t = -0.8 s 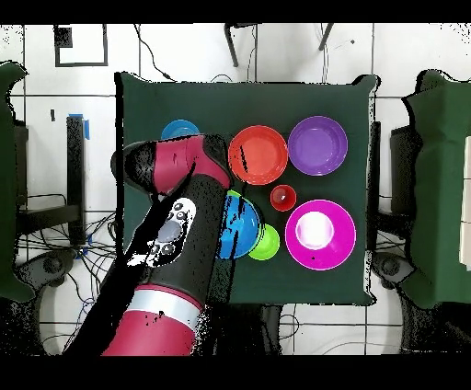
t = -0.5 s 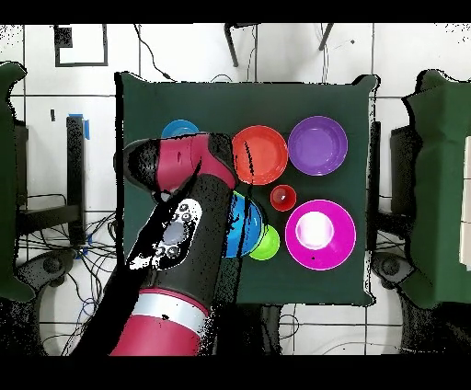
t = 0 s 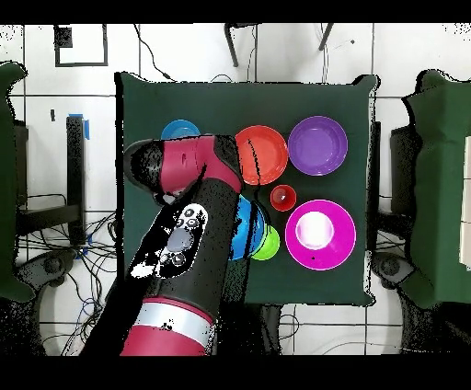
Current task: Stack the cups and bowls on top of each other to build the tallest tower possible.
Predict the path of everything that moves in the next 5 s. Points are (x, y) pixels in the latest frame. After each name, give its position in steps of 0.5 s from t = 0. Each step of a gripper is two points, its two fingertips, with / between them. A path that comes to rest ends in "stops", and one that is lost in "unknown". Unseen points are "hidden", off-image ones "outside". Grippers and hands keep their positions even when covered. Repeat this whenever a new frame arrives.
large blue bowl: (233, 227) (232, 233) (231, 235) (229, 237) (227, 237) (227, 236) (227, 235) stops
gripper: (223, 203)/(223, 203) (223, 208)/(223, 208) (222, 211)/(222, 211) (219, 213)/(219, 213) (216, 215)/(216, 215) (216, 211)/(216, 211) (216, 211)/(216, 211) (216, 211)/(216, 211) (216, 207)/(216, 207) stops

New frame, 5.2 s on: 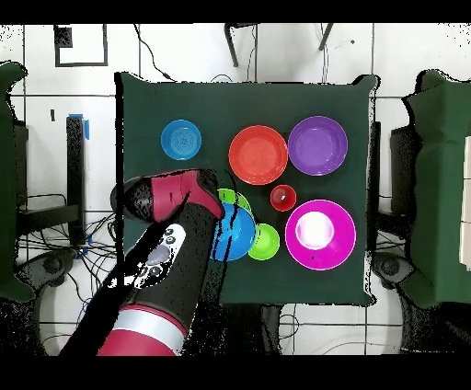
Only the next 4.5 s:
gripper: (211, 204)/(220, 214) (215, 205)/(224, 215) (215, 204)/(224, 214) (215, 204)/(224, 214) (214, 203)/(224, 212) (214, 199)/(224, 209) (212, 195)/(222, 206) (208, 184)/(218, 195) (208, 175)/(219, 186) (216, 160)/(226, 172)

